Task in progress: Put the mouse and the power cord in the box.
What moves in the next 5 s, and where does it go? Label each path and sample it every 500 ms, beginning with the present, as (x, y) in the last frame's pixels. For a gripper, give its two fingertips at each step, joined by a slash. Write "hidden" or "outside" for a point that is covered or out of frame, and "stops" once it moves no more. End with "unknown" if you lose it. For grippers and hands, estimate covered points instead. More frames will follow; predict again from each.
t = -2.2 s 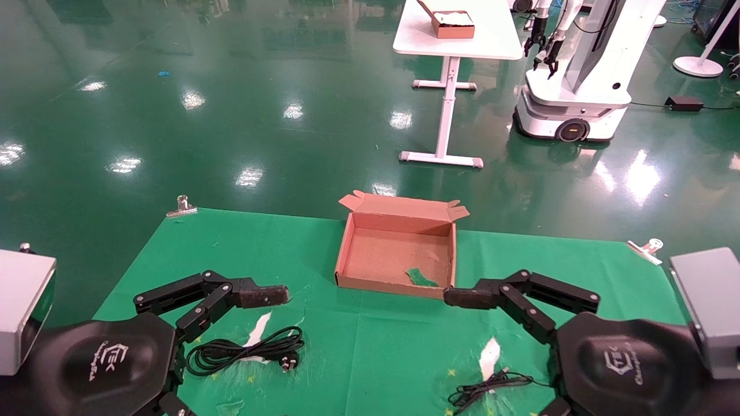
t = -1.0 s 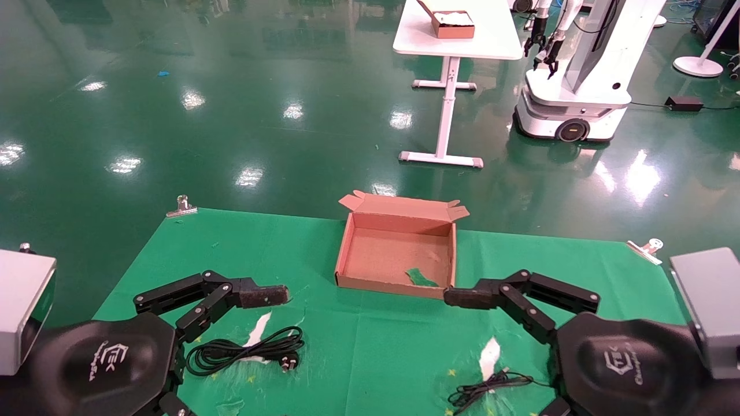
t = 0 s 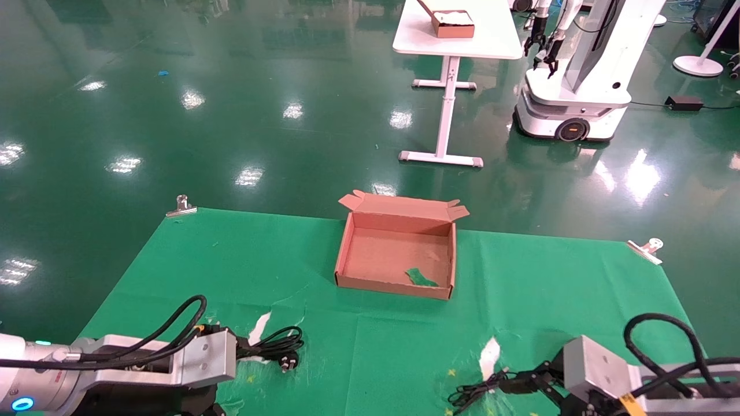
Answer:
black coiled power cord: (245, 351) (245, 351) (245, 351) (245, 351) (245, 351) (245, 351) (245, 350) (245, 348) (245, 342) (245, 335) (245, 334)
robot's left gripper: outside/(255, 371) (253, 405)/(252, 352) (264, 362)/(259, 318) (251, 355)/(247, 313) (251, 354)/(248, 311) (251, 354)/(248, 311) (251, 354)/(248, 311) (252, 352)/(248, 314) (253, 345)/(250, 321) (253, 337)/(252, 329) (253, 336)/(252, 330)
robot's right gripper: outside/(500, 387) outside/(498, 381) outside/(502, 385) outside/(507, 396) outside/(523, 400) (497, 409)/(492, 359) (486, 398)/(482, 350) (486, 396)/(482, 354) (483, 390)/(481, 362) (481, 381)/(481, 372) (481, 378)/(481, 375)

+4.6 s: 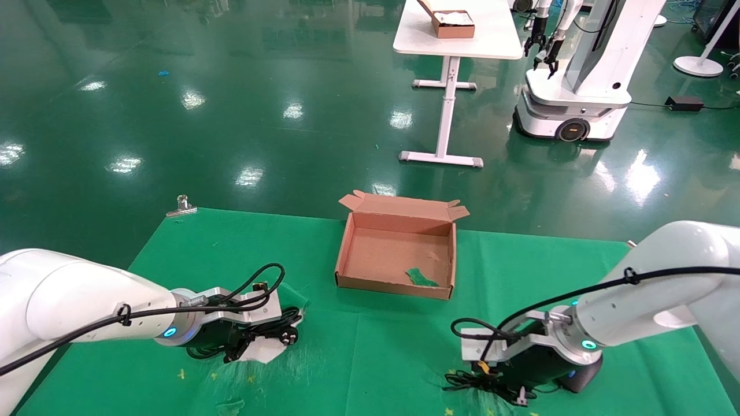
black coiled power cord: (245, 334) (245, 334) (254, 308) (264, 282) (273, 255) (392, 236) (402, 249) (399, 270) stops
black wired mouse: (576, 366) (576, 366) (568, 353) (560, 339) (553, 326) (544, 300) (574, 312) (541, 292) (482, 263) (423, 235) (400, 232)
robot's left gripper: (253, 336)/(252, 329) (253, 336)/(252, 330) (253, 336)/(252, 330) (240, 324)/(239, 318) (294, 265)/(293, 260) (384, 242)/(383, 236) (401, 239)/(401, 233) (347, 217)/(345, 204) (245, 205)/(233, 178) (241, 211)/(224, 174) (241, 211)/(224, 173)
robot's right gripper: (481, 380)/(481, 373) (481, 378)/(481, 375) (481, 378)/(481, 375) (487, 348)/(487, 345) (515, 266)/(515, 262) (544, 240)/(544, 236) (553, 235)/(553, 231) (536, 226)/(536, 221) (474, 211)/(474, 207) (396, 185)/(396, 182) (365, 211)/(364, 208)

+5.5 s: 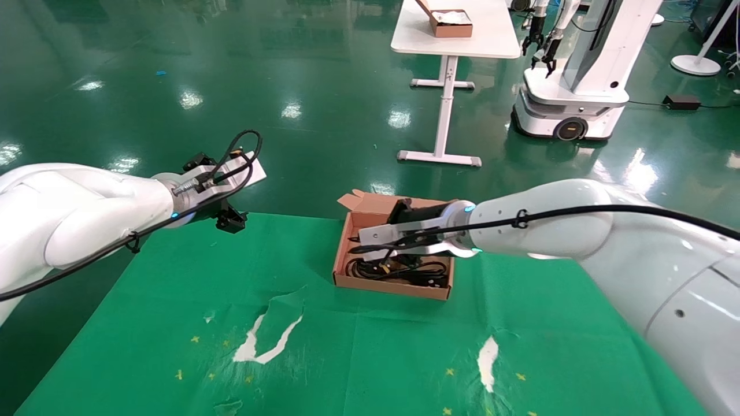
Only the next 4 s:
robot's left gripper: (241, 211)/(223, 173) (241, 212)/(223, 173) (241, 212)/(224, 173) (241, 212)/(224, 173) (250, 244)/(231, 208) (286, 313)/(265, 280) (319, 347)/(299, 308) (319, 367)/(306, 306) (281, 410)/(280, 309)
robot's right gripper: (377, 228)/(377, 225) (378, 230)/(376, 222) (377, 241)/(373, 217) (367, 283)/(371, 242) (363, 307)/(378, 258) (383, 322)/(402, 263) (433, 371)/(444, 285) (451, 398)/(457, 298) (452, 399)/(458, 298)

